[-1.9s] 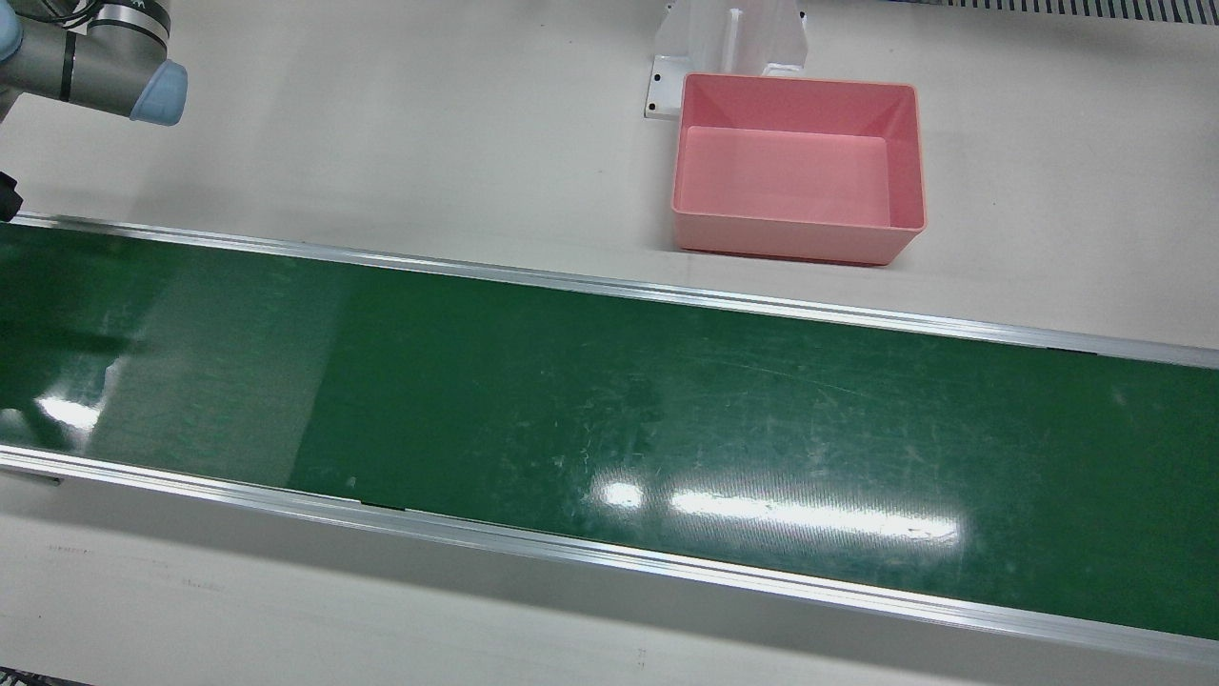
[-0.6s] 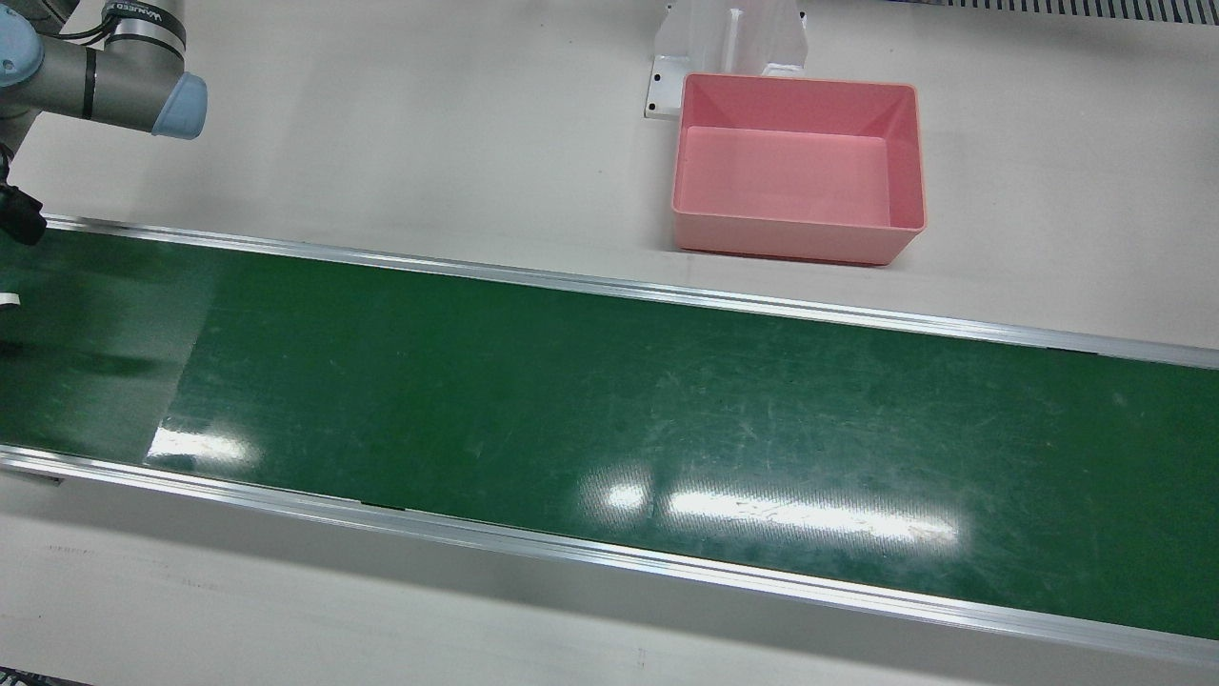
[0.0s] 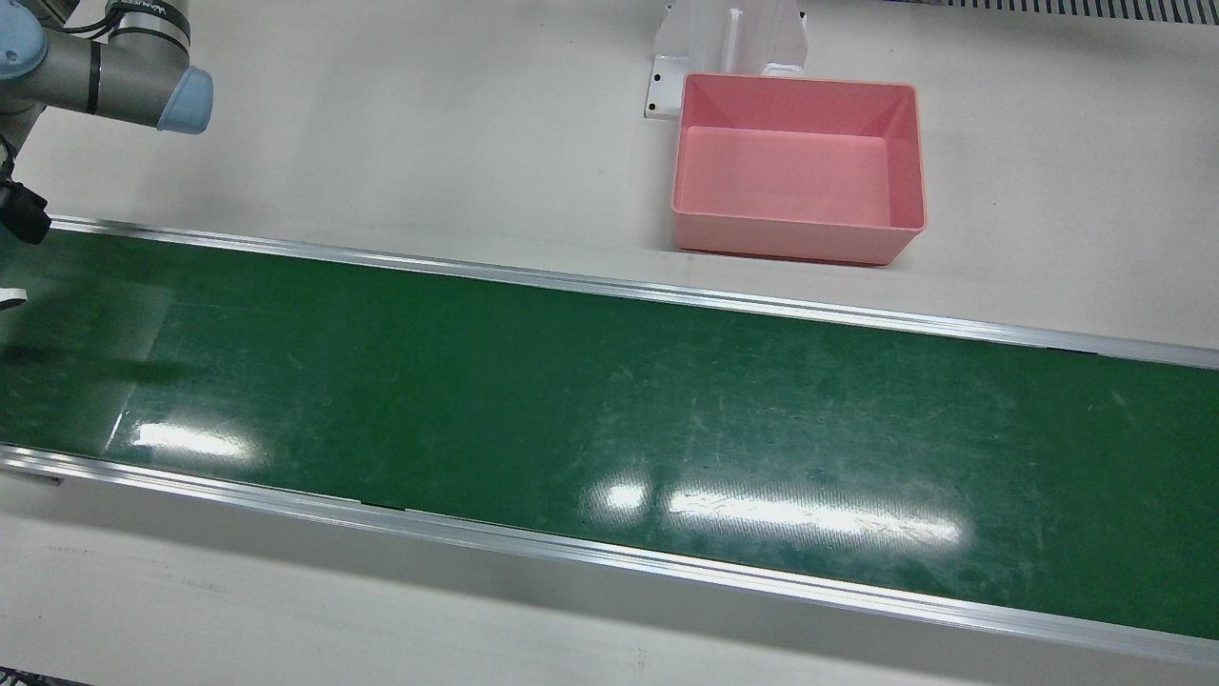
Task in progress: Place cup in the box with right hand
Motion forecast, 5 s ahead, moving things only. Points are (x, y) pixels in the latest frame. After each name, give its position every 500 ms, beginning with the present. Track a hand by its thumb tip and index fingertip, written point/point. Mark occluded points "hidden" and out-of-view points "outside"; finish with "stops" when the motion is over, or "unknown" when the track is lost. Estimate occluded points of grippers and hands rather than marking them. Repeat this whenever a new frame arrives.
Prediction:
light blue plastic cup: hidden hidden hidden hidden (1176, 489) (1123, 479) (1053, 469) (974, 457) (886, 444) (813, 433) (741, 423)
white five-fingered robot hand: (27, 295)/(0, 404) (146, 300)/(104, 410) (266, 305)/(208, 415) (269, 302)/(200, 418) (219, 296)/(143, 420) (212, 298)/(138, 424) (214, 295)/(134, 437) (224, 299)/(136, 443) (245, 310)/(150, 441) (263, 305)/(177, 438) (273, 302)/(192, 435)

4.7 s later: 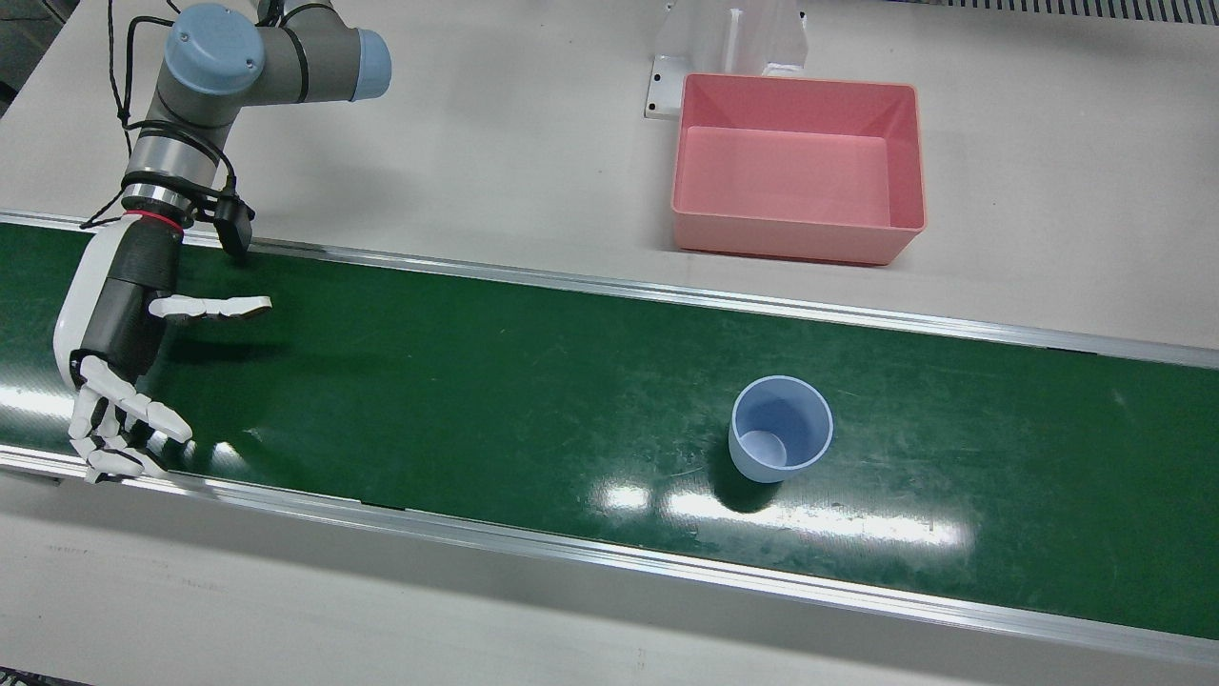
light blue plastic cup: (781, 429) (709, 419) (639, 409) (580, 401) (520, 393) (456, 384) (386, 375) (321, 366) (278, 358) (236, 349) (163, 320)
white five-fingered robot hand: (270, 303)/(189, 436) (276, 302)/(196, 434) (281, 301)/(203, 433) (286, 302)/(210, 432) (291, 303)/(217, 431) (298, 303)/(228, 430) (307, 304)/(240, 428) (313, 304)/(250, 424) (303, 301)/(237, 405) (293, 298)/(225, 387) (239, 286)/(154, 350)

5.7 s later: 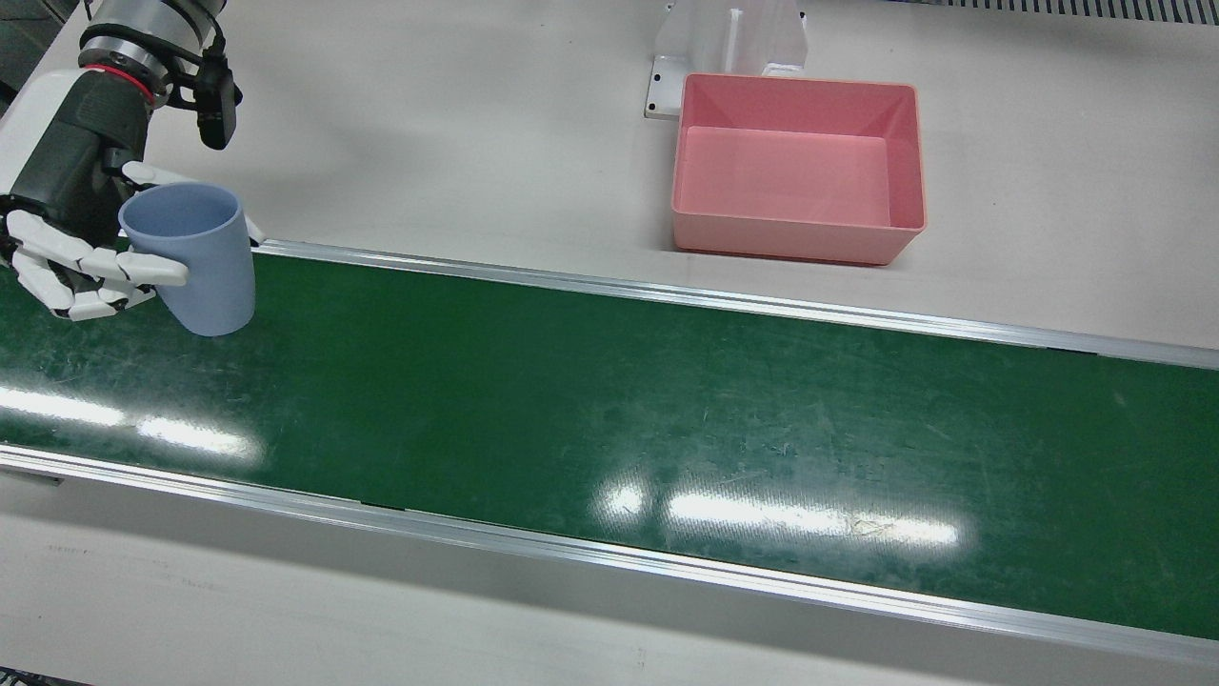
light blue plastic cup: (192, 255) (380, 163) (560, 81) (679, 74) (747, 90) (769, 151) (794, 205) stops
white five-fingered robot hand: (261, 238)/(187, 274) (416, 134)/(394, 165) (568, 42)/(593, 68) (694, 39)/(717, 62) (760, 54)/(785, 91) (781, 74)/(817, 149) (813, 67)/(862, 165) (819, 33)/(870, 122) (475, 54)/(466, 128) (288, 67)/(246, 133) outside

